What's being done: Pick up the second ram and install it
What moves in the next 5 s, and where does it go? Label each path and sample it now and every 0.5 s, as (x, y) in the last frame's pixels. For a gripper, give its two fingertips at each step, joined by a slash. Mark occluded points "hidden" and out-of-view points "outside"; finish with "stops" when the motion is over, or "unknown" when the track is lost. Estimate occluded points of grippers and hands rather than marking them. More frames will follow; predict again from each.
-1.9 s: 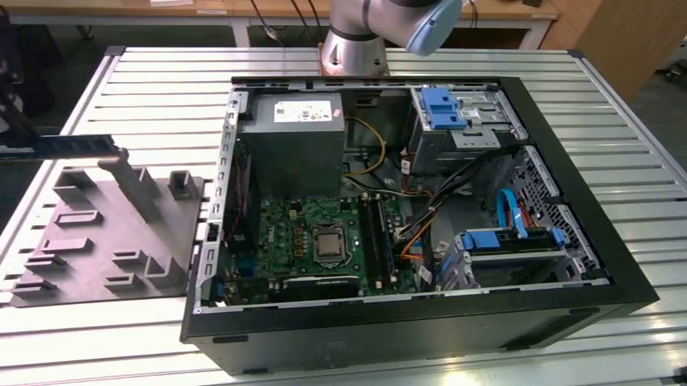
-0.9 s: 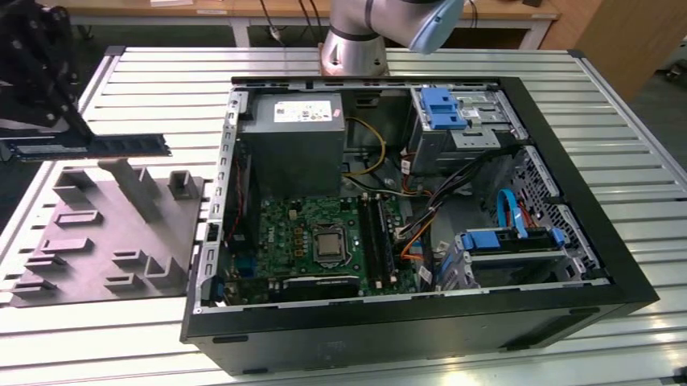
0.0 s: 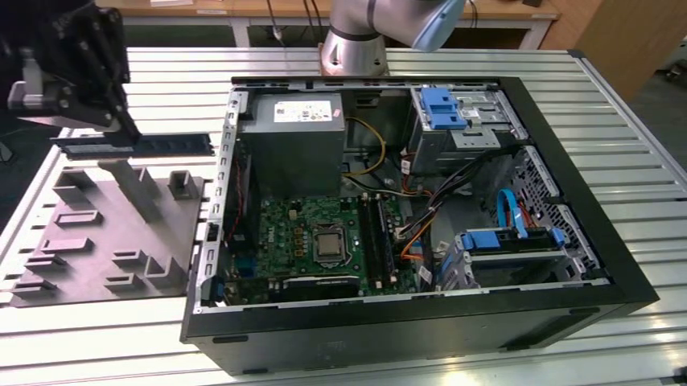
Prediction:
blue RAM stick: (132, 146) (158, 146) (184, 146) (210, 146) (234, 146) (258, 145) (281, 145) (305, 146) (327, 146) (345, 146) (345, 148)
gripper: (128, 158)/(128, 159) (153, 157)/(153, 159) (178, 157)/(178, 158) (203, 156)/(203, 157) (227, 156)/(227, 157) (252, 155)/(251, 156) (275, 155)/(275, 156) (299, 154)/(299, 155) (323, 154)/(323, 155) (343, 154)/(344, 155) (347, 153)/(347, 155)

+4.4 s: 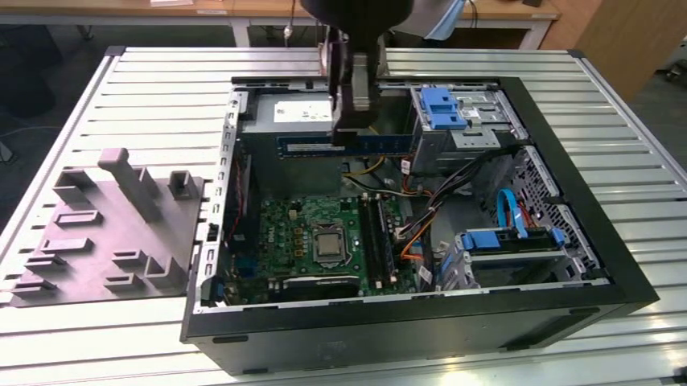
blue RAM stick: (345, 146) (345, 148) (346, 149) (347, 151) (347, 153) (347, 156) (347, 159) (346, 164) (345, 170) (345, 176) (345, 181)
gripper: (339, 154)/(340, 155) (347, 153)/(347, 155) (346, 154)/(347, 156) (346, 157)/(346, 158) (346, 158)/(346, 159) (345, 159)/(345, 160) (345, 164)/(345, 166) (345, 170)/(345, 171) (344, 175)/(344, 176) (344, 180)/(344, 182) (344, 185)/(344, 186)

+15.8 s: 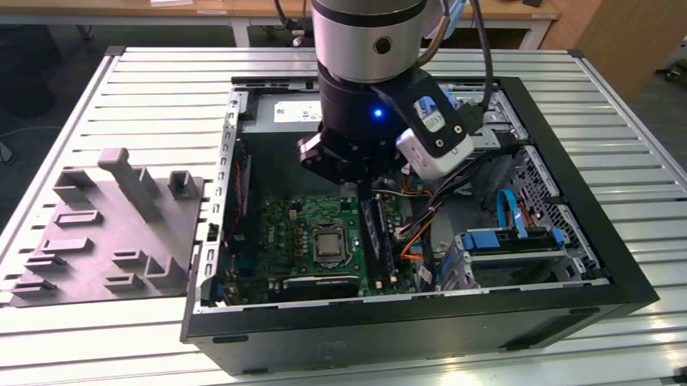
blue RAM stick: (366, 197) (366, 198) (366, 199) (367, 200) (367, 202) (367, 205) (368, 209) (369, 213) (370, 217) (371, 221) (372, 224)
gripper: (365, 203)/(364, 203) (366, 203)/(365, 204) (366, 204)/(365, 204) (366, 204)/(364, 205) (365, 204)/(364, 205) (365, 206)/(364, 207) (365, 210)/(364, 210) (365, 214)/(364, 214) (368, 216)/(367, 216) (370, 219)/(369, 219) (372, 222)/(371, 222)

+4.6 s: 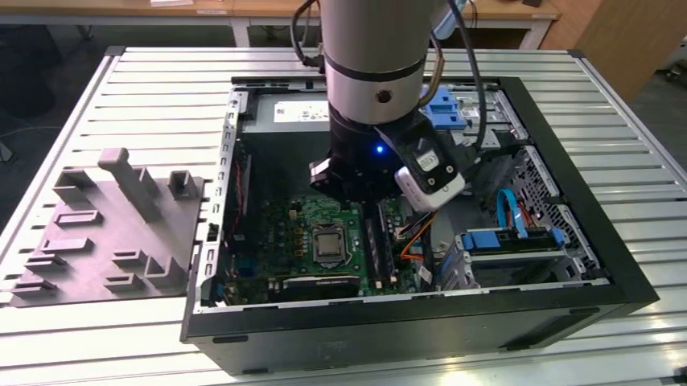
blue RAM stick: (371, 222) (373, 224) (374, 227) (375, 230) (376, 232) (377, 233) (379, 235) stops
gripper: (370, 219)/(369, 220) (372, 222)/(371, 222) (375, 224)/(374, 224) (376, 225)/(375, 225) (376, 226)/(374, 226) (375, 227)/(374, 227) (378, 228)/(377, 228) stops

